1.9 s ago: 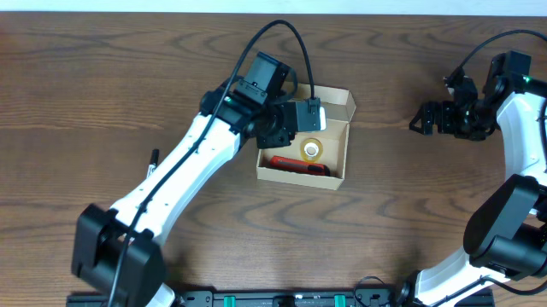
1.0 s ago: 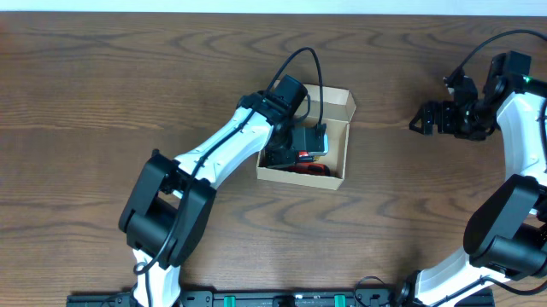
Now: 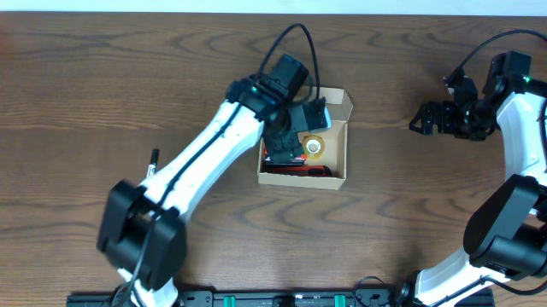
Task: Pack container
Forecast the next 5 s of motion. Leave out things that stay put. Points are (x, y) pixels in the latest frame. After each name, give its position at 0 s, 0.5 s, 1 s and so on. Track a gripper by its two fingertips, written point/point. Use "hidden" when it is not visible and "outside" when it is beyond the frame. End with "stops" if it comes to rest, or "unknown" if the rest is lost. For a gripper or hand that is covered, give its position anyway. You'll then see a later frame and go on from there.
black and white marker: (150, 177) (150, 177) (150, 177) (150, 177) (150, 177) (150, 177) (153, 178) (161, 177) (181, 160) (233, 107) hidden
robot's left gripper: (287, 116)/(295, 153) (197, 95)/(232, 120) (99, 148)/(146, 146) (118, 158)/(160, 161) (128, 164)/(166, 169) (139, 175)/(177, 178) (150, 174)/(168, 175) (158, 176)/(159, 176) (172, 144)/(173, 144) (280, 117)/(280, 119) (308, 136)/(308, 137)

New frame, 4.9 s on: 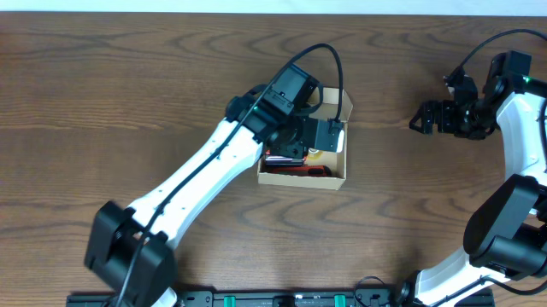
robot's left gripper: (308, 134)/(308, 135) (302, 152)/(302, 153) (300, 154)/(299, 162) (297, 138)/(297, 158) (279, 102)/(294, 139) (219, 89)/(220, 89) (224, 101)/(225, 101) (234, 118)/(234, 118) (239, 127)/(239, 128) (243, 124)/(244, 124) (251, 118)/(252, 118)
robot's right gripper: (413, 124)/(449, 129) (413, 124)/(449, 129) (413, 124)/(449, 129) (413, 124)/(449, 129) (412, 124)/(448, 129) (404, 116)/(404, 116) (369, 107)/(369, 107) (360, 114)/(360, 114) (351, 119)/(351, 119) (350, 117)/(350, 117) (347, 122)/(347, 122)

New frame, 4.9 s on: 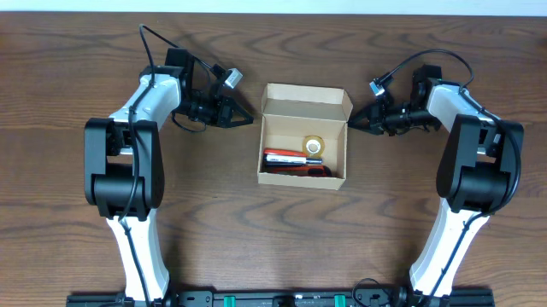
cardboard box with lid: (304, 136) (304, 136) (305, 133) (306, 126) (310, 122) (314, 119) (315, 119) (315, 119) (315, 119) (315, 119) (317, 123)
robot's left gripper: (251, 120)/(251, 120) (253, 109)/(253, 109) (263, 115)/(263, 115) (268, 115)/(268, 115) (275, 102)/(275, 102) (271, 94)/(272, 94) (273, 96)/(273, 96) (270, 87)/(270, 87) (269, 84)/(270, 84) (269, 85)/(270, 85) (267, 89)/(267, 89)
robot's right gripper: (347, 123)/(347, 123) (340, 121)/(340, 121) (337, 120)/(337, 120) (336, 118)/(336, 118) (334, 116)/(334, 116) (334, 116)/(334, 116) (334, 117)/(334, 117) (334, 117)/(334, 117) (332, 119)/(332, 119) (335, 111)/(335, 111) (349, 99)/(349, 99)

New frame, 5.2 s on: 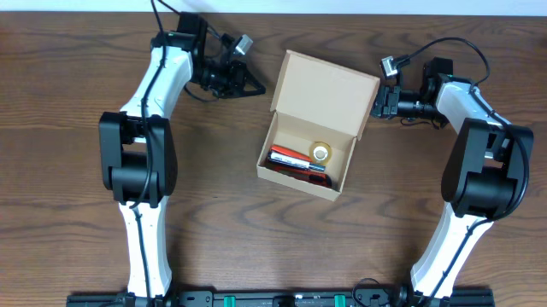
cardboard box with lid: (317, 125) (312, 139) (306, 154) stops
robot's left gripper: (262, 91)/(262, 91) (237, 97)/(238, 97) (222, 119)/(222, 119) (184, 127)/(185, 127) (170, 122)/(171, 122) (190, 161)/(191, 162) (192, 159)/(193, 159) (192, 158)/(193, 159) (179, 151)/(189, 152) (142, 129)/(186, 132) (142, 173)/(187, 175)
robot's right gripper: (349, 99)/(349, 99) (337, 103)/(337, 103) (339, 131)/(339, 131) (347, 144)/(347, 144) (323, 125)/(323, 125) (298, 136)/(298, 136) (291, 166)/(291, 166) (289, 169)/(289, 169) (306, 133)/(311, 131) (380, 87)/(425, 85) (390, 131)/(434, 131)

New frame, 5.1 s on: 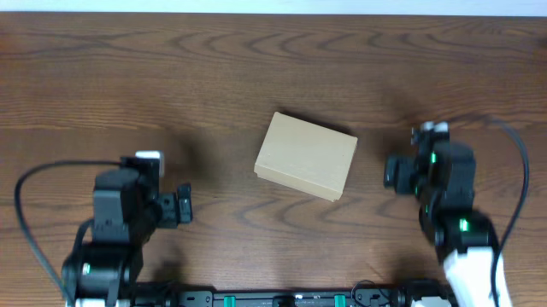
robot's left gripper: (143, 185)/(188, 186) (143, 182)/(190, 190) (152, 185)/(197, 199) (154, 199)/(198, 212) stops
robot's right gripper: (390, 156)/(433, 156) (389, 183)/(435, 186) (389, 186)/(435, 189) (389, 186)/(435, 189) (385, 170)/(438, 162) (371, 175)/(420, 161) (374, 170)/(426, 157) (375, 172)/(424, 163) (379, 174)/(427, 168) (396, 168)/(444, 172) (397, 168)/(445, 173)

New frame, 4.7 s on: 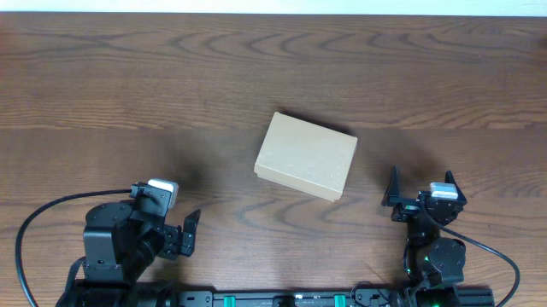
robot's left gripper: (154, 199)/(198, 213) (154, 199)/(198, 213) (154, 199)/(198, 213) (138, 168)/(188, 182) (116, 170)/(168, 172) (119, 176)/(168, 173) (128, 176)/(174, 174) stops

